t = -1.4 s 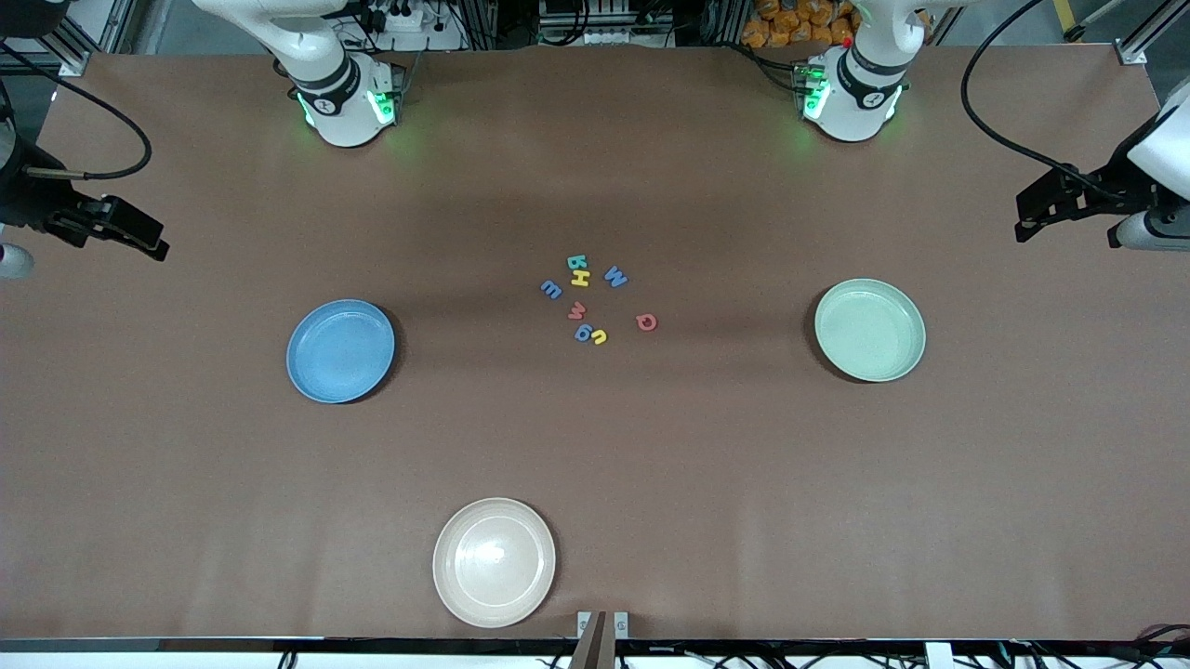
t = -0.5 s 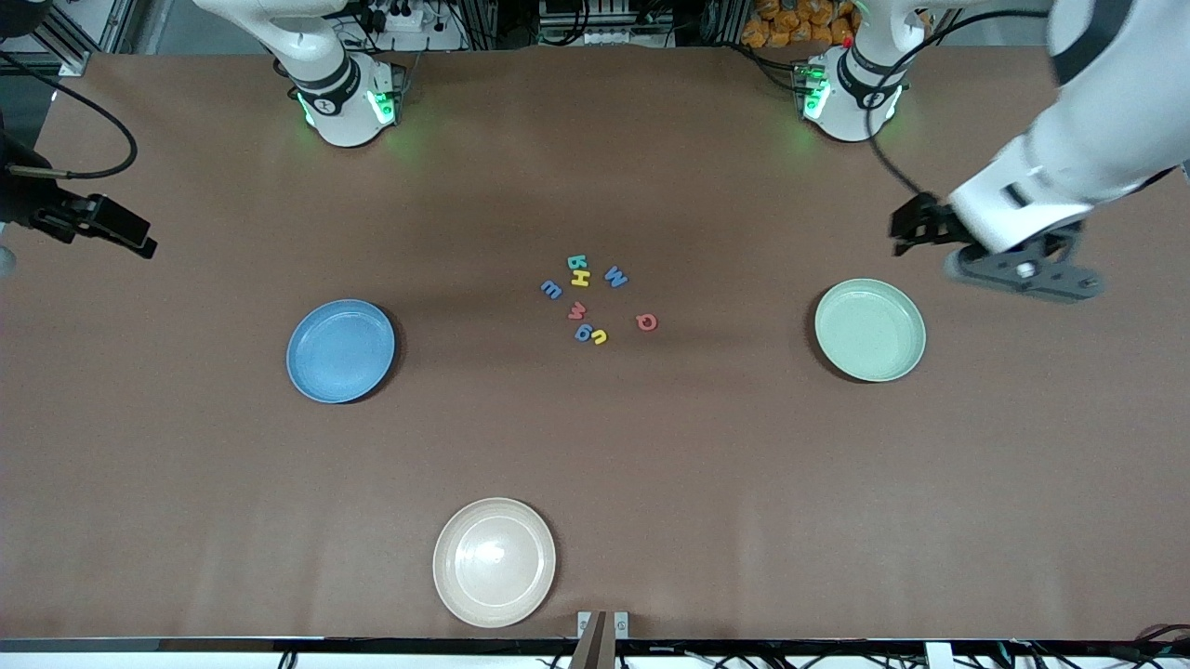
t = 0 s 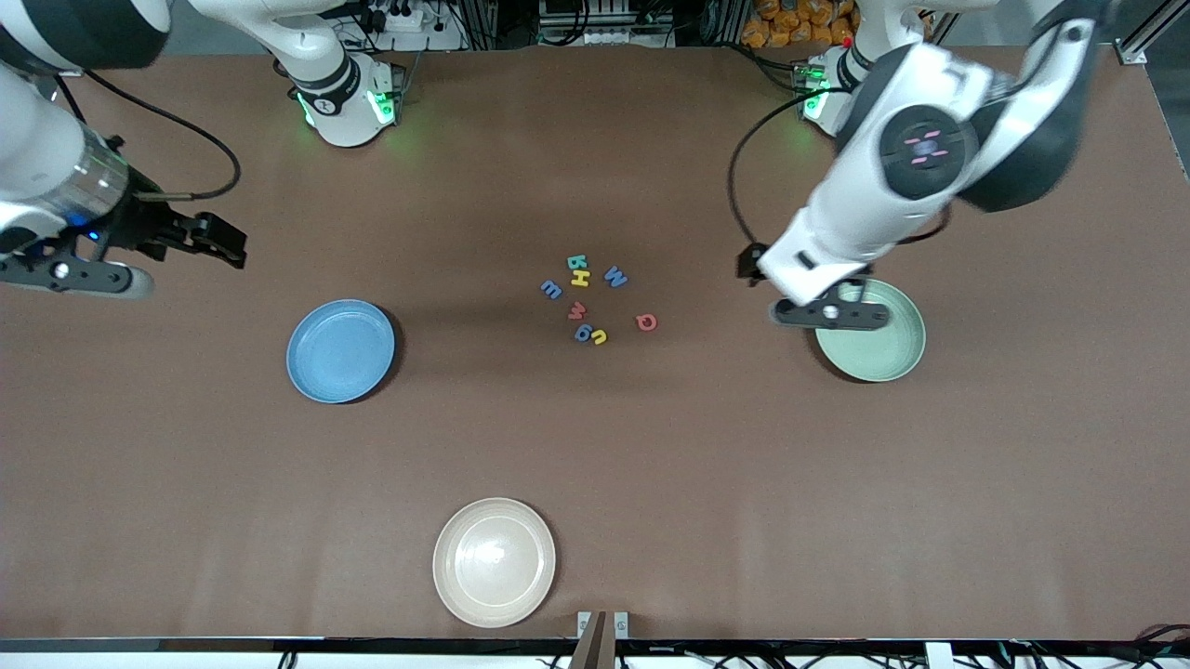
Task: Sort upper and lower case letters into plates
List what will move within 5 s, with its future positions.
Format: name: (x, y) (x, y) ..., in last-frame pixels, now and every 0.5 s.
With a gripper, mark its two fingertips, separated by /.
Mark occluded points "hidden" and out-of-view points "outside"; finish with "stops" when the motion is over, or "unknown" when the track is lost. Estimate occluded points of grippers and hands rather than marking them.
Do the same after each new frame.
robot's left gripper: (755, 282)/(820, 285) (662, 303)/(714, 292) (631, 317)/(674, 297) (631, 325)/(667, 308) (632, 326)/(663, 311) (640, 324)/(656, 317) (660, 348)/(676, 340) (759, 363)/(778, 357) (849, 353)/(868, 349) (878, 332)/(897, 328) (873, 332)/(911, 326)
robot's right gripper: (168, 255)/(240, 261) (231, 300)/(299, 303) (283, 301)/(350, 303) (291, 298)/(358, 301) (319, 295)/(384, 298) (342, 295)/(405, 298) (383, 299)/(443, 304) (466, 295)/(521, 305) (528, 290)/(575, 306) (542, 304)/(586, 321) (561, 301)/(605, 315)

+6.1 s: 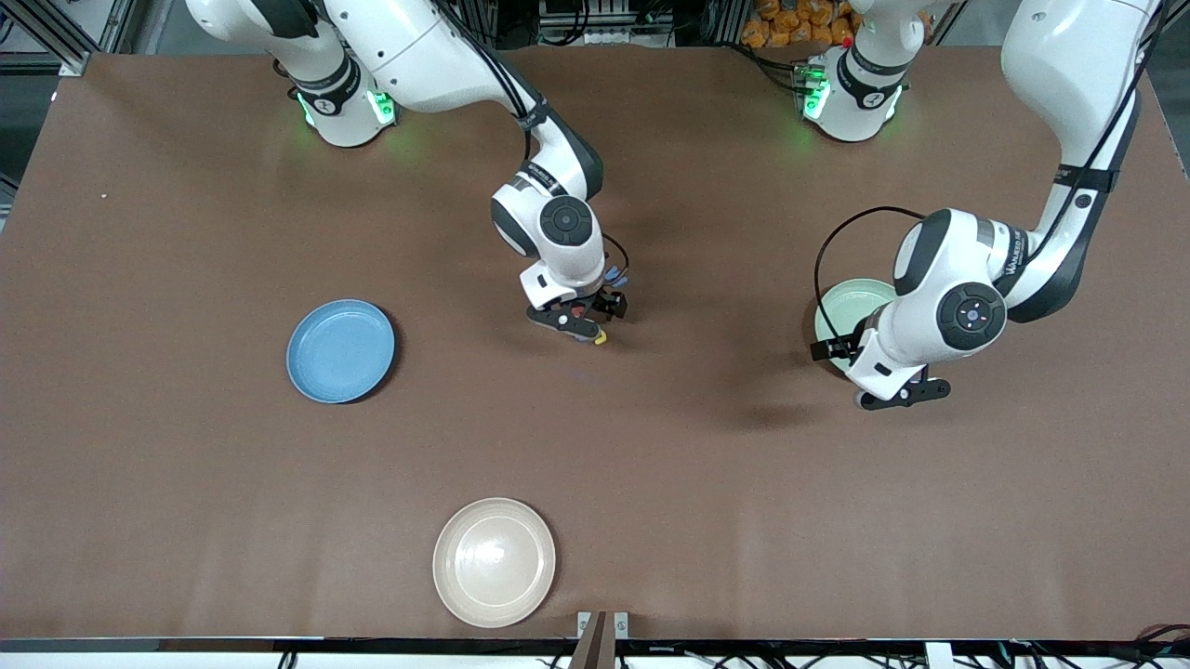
robot's left gripper: (822, 354)/(874, 344) (822, 356)/(874, 346) (800, 357)/(853, 346) (782, 356)/(834, 344) (760, 349)/(811, 336) (735, 342)/(785, 331) (683, 332)/(734, 322) (634, 309)/(684, 304) (594, 282)/(642, 280) (568, 265)/(615, 270) (561, 266)/(603, 271)
robot's right gripper: (565, 303)/(608, 315) (564, 302)/(607, 314) (575, 307)/(601, 314) (584, 309)/(596, 312) (586, 309)/(598, 312) (556, 310)/(569, 314) (434, 327)/(446, 333) (334, 334)/(347, 339) (326, 328)/(345, 334) (325, 330)/(369, 349) (344, 335)/(388, 354)

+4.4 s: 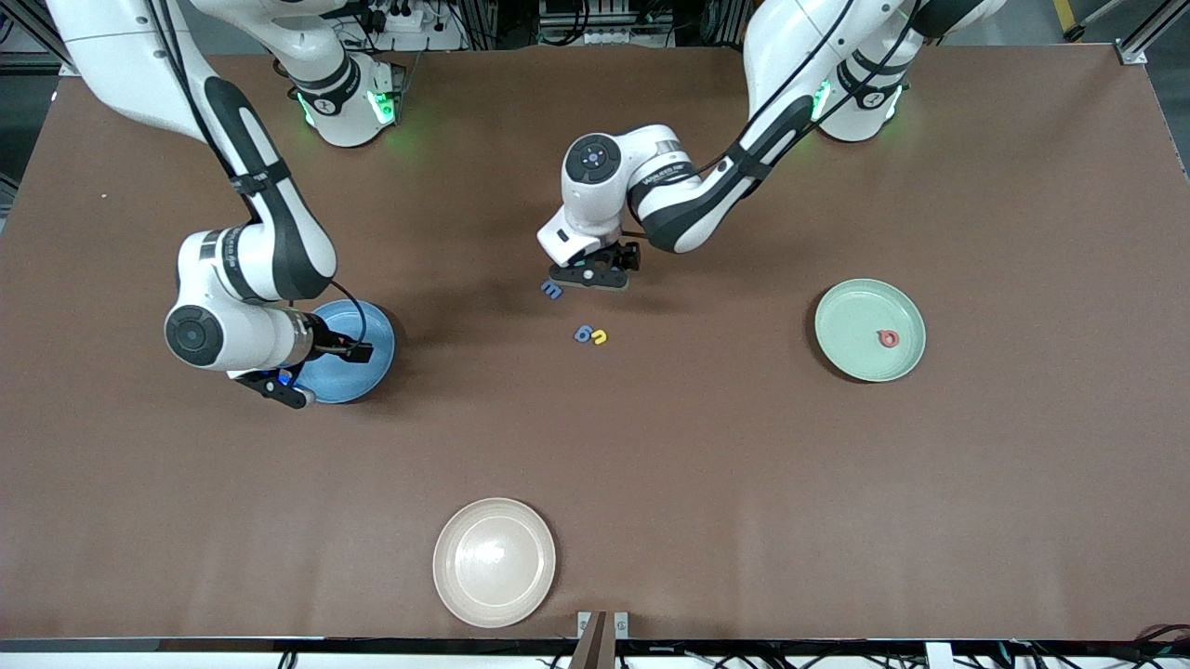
robot's left gripper: (571, 267)/(618, 272) (561, 265)/(604, 271) (559, 269)/(600, 272) (559, 272)/(597, 274) (562, 273)/(595, 274) (568, 276)/(588, 277) (576, 303)/(593, 302) (624, 334)/(644, 331) (756, 356)/(777, 353) (841, 357)/(861, 355) (856, 336)/(875, 335)
robot's right gripper: (323, 328)/(365, 347) (339, 335)/(382, 354) (367, 338)/(410, 357) (383, 339)/(427, 358) (387, 340)/(431, 357) (385, 341)/(428, 358) (387, 341)/(431, 358) (446, 325)/(494, 330) (502, 305)/(549, 296) (527, 291)/(572, 278) (525, 294)/(568, 277)

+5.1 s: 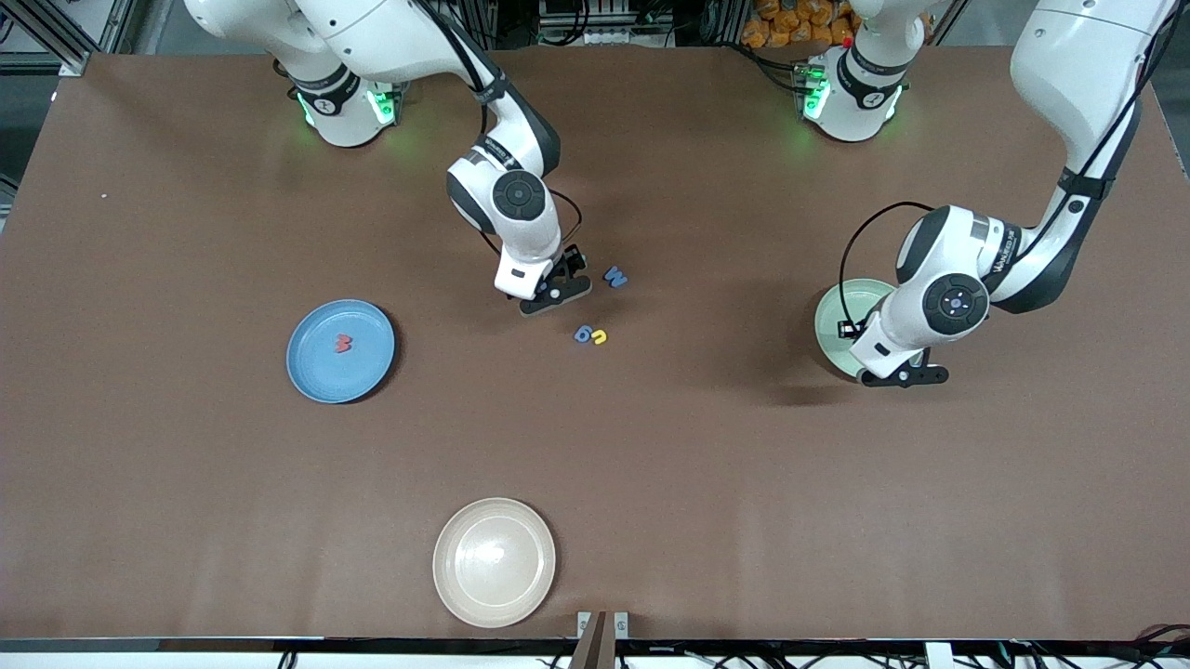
robot's left gripper: (856, 334)/(875, 333) (843, 338)/(888, 335) (827, 357)/(883, 356) (792, 347)/(852, 352) (775, 344)/(834, 351) (754, 340)/(813, 348) (739, 336)/(797, 344) (687, 323)/(743, 326) (629, 309)/(683, 309) (580, 296)/(630, 289) (557, 283)/(604, 273)
robot's right gripper: (526, 295)/(567, 278) (529, 293)/(570, 275) (531, 291)/(571, 273) (536, 292)/(568, 277) (539, 291)/(566, 279) (548, 288)/(561, 282) (548, 288)/(560, 282) (525, 291)/(538, 286) (432, 296)/(446, 291) (345, 322)/(358, 317) (332, 341)/(348, 336)

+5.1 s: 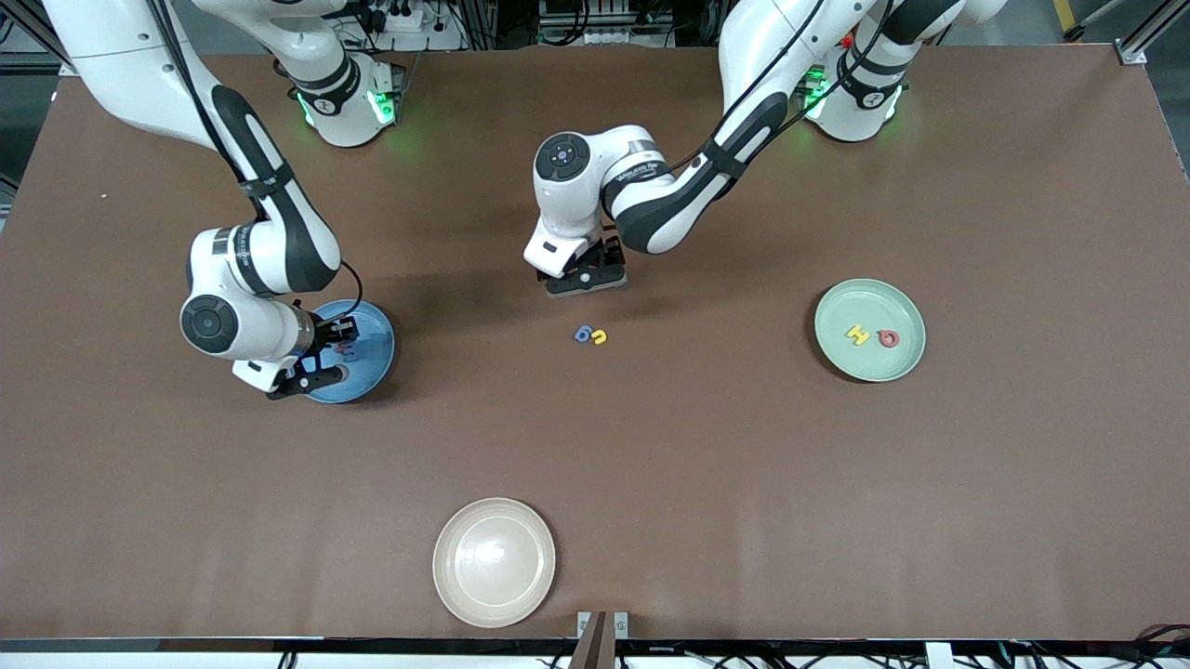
robot's left gripper: (557, 283)/(603, 273) (557, 277)/(598, 269) (563, 272)/(595, 265) (575, 270)/(584, 268) (580, 292)/(585, 291) (677, 355)/(683, 353) (780, 365)/(787, 365) (860, 349)/(866, 349) (852, 340)/(872, 341) (812, 343)/(866, 352) (792, 342)/(846, 350)
robot's right gripper: (329, 343)/(351, 336) (297, 349)/(346, 334) (281, 363)/(333, 350) (294, 361)/(349, 352) (278, 363)/(335, 359) (345, 358)/(399, 363) (451, 342)/(498, 364) (545, 341)/(579, 378) (592, 327)/(616, 368) (589, 320)/(608, 362) (593, 328)/(603, 352)

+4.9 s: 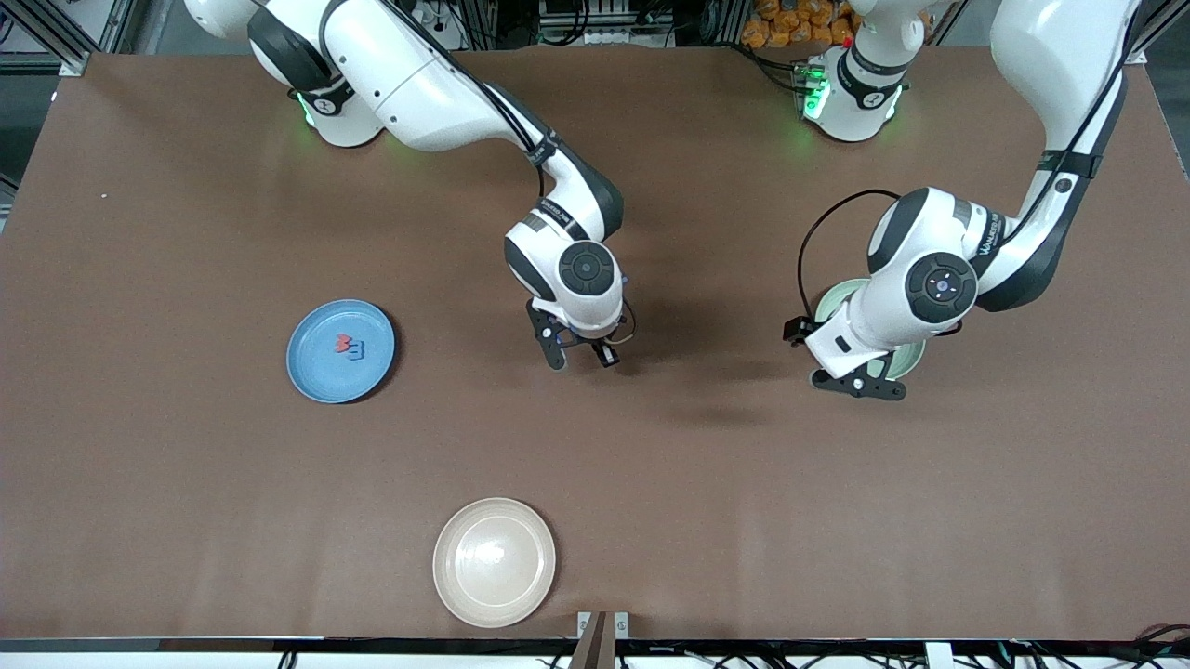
robot's left gripper: (795, 343)/(850, 351) (783, 340)/(837, 350) (783, 340)/(837, 350) (782, 340)/(837, 350) (783, 340)/(837, 350) (782, 340)/(836, 350) (782, 340)/(836, 350) (782, 340)/(836, 350) (781, 340)/(835, 350) (728, 323)/(781, 330) (631, 288)/(679, 301)
robot's right gripper: (592, 328)/(603, 354) (596, 326)/(607, 350) (596, 326)/(607, 350) (595, 325)/(606, 350) (596, 326)/(607, 351) (596, 326)/(607, 349) (597, 328)/(606, 347) (599, 332)/(605, 344) (578, 333)/(586, 343) (499, 339)/(509, 349) (408, 351)/(421, 358)

